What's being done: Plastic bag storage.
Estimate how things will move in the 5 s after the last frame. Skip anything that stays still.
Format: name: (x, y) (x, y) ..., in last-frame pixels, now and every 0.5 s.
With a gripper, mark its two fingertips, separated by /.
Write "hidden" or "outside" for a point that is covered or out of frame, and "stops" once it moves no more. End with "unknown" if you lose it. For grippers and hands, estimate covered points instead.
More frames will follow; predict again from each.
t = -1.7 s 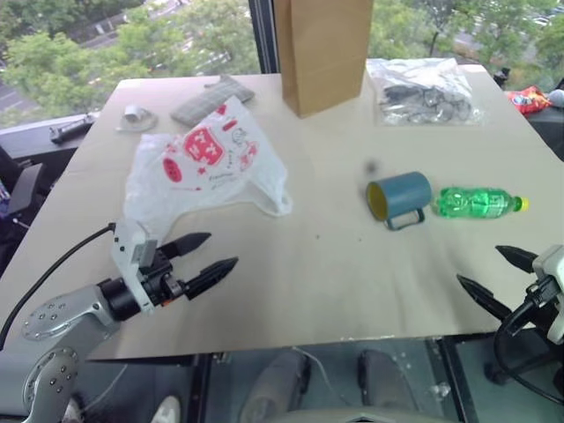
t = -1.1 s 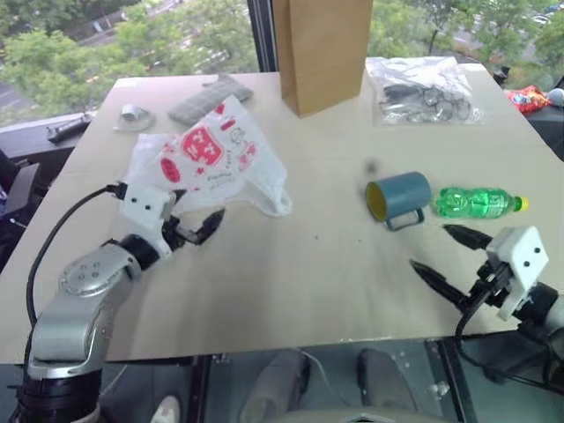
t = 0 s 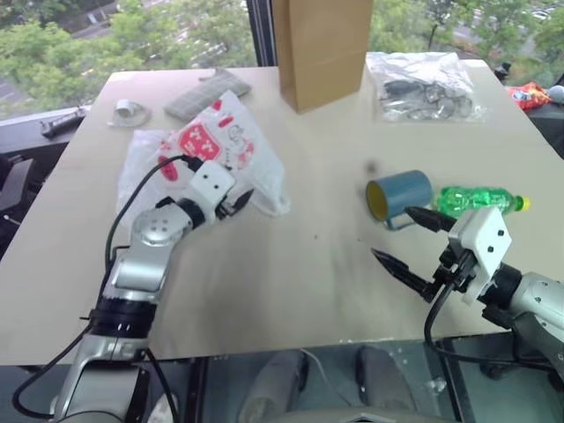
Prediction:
white plastic bag with red print: (204, 169) (204, 169) (204, 169) (248, 177) (273, 175) (268, 175) (268, 175) (268, 175) (268, 175) (268, 175) (262, 171)
blue mug with yellow interior: (398, 198) (398, 198) (398, 198) (397, 198) (392, 195) (388, 191) (385, 188) (384, 187) (384, 186) (385, 185) (357, 193)
left gripper: (225, 173)/(255, 189) (223, 178)/(242, 188) (221, 183)/(229, 187) (264, 153)/(267, 156) (284, 121)/(288, 124) (277, 120)/(280, 123) (278, 117)/(282, 120) (278, 116)/(281, 120) (278, 116)/(281, 120) (278, 116)/(281, 119) (279, 111)/(282, 115)
right gripper: (370, 249)/(404, 208) (372, 250)/(406, 211) (374, 252)/(409, 215) (383, 252)/(417, 216) (383, 245)/(413, 215) (370, 222)/(391, 206) (371, 214)/(381, 208) (363, 218)/(377, 204) (361, 214)/(380, 196) (367, 207)/(376, 200) (346, 227)/(349, 221)

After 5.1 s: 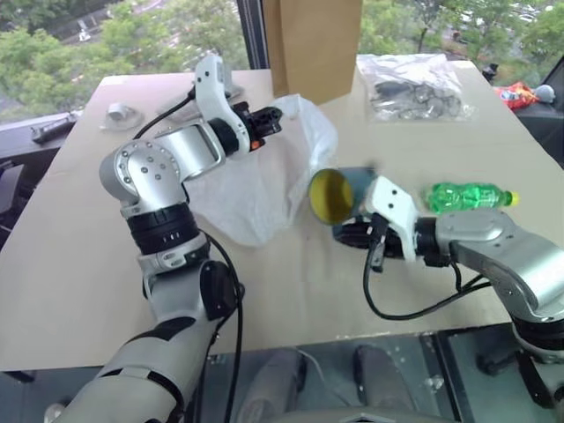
white plastic bag with red print: (259, 169) (268, 172) (282, 178) (293, 174) (295, 166) (296, 161) (293, 164) (293, 165) (292, 164) (289, 164) (286, 166)
blue mug with yellow interior: (343, 197) (304, 208) (276, 184) (262, 171) (260, 165) (263, 160) (259, 170) (257, 167) hidden hidden (249, 165)
green bottle with yellow cap: (471, 198) (471, 198) (466, 196) (464, 195) (468, 196) (471, 197) (464, 188) (397, 209) (334, 190) (296, 159) (284, 152)
left gripper: (279, 109)/(283, 113) (285, 111)/(288, 115) (301, 122)/(305, 126) (308, 126)/(312, 130) (298, 121)/(302, 125) (292, 116)/(295, 120) (288, 117)/(292, 121) (296, 118)/(300, 121) (303, 119)/(307, 123) (307, 126)/(311, 129) (298, 122)/(301, 126)
right gripper: (334, 236)/(336, 230) (309, 258)/(311, 250) (286, 204)/(288, 198) (276, 191)/(279, 165) (305, 202)/(313, 153) (443, 212)/(455, 167) (453, 203)/(459, 171) (391, 236)/(399, 190) (322, 207)/(335, 167) (288, 166)/(300, 140) (304, 168)/(327, 143)

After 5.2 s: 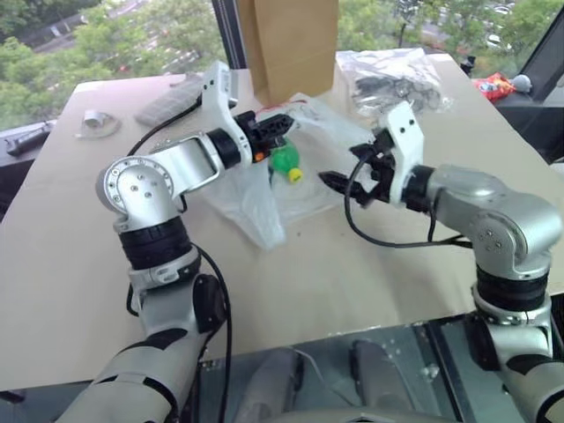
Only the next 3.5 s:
white plastic bag with red print: (285, 166) (288, 167) (288, 166) (290, 163) (291, 159) (319, 96) (357, 98) (351, 106)
blue mug with yellow interior: (249, 165) hidden hidden hidden (262, 154) (271, 152) (308, 147) (307, 117)
green bottle with yellow cap: (282, 152) (290, 152) (289, 153) (291, 153) (290, 152) (323, 152) (355, 165) (339, 144)
left gripper: (291, 117)/(294, 121) (303, 113)/(307, 116) (275, 164)/(285, 175) (263, 234)/(275, 249) (316, 204)/(321, 206) (229, 0)/(234, 0) (256, 21)/(261, 23) (271, 53)/(276, 56)
right gripper: (318, 174)/(349, 148) (345, 179)/(367, 155) (360, 163)/(364, 158) (359, 158)/(363, 154) (359, 160)/(362, 156) (405, 29)/(408, 24) outside (486, 55)/(489, 49)

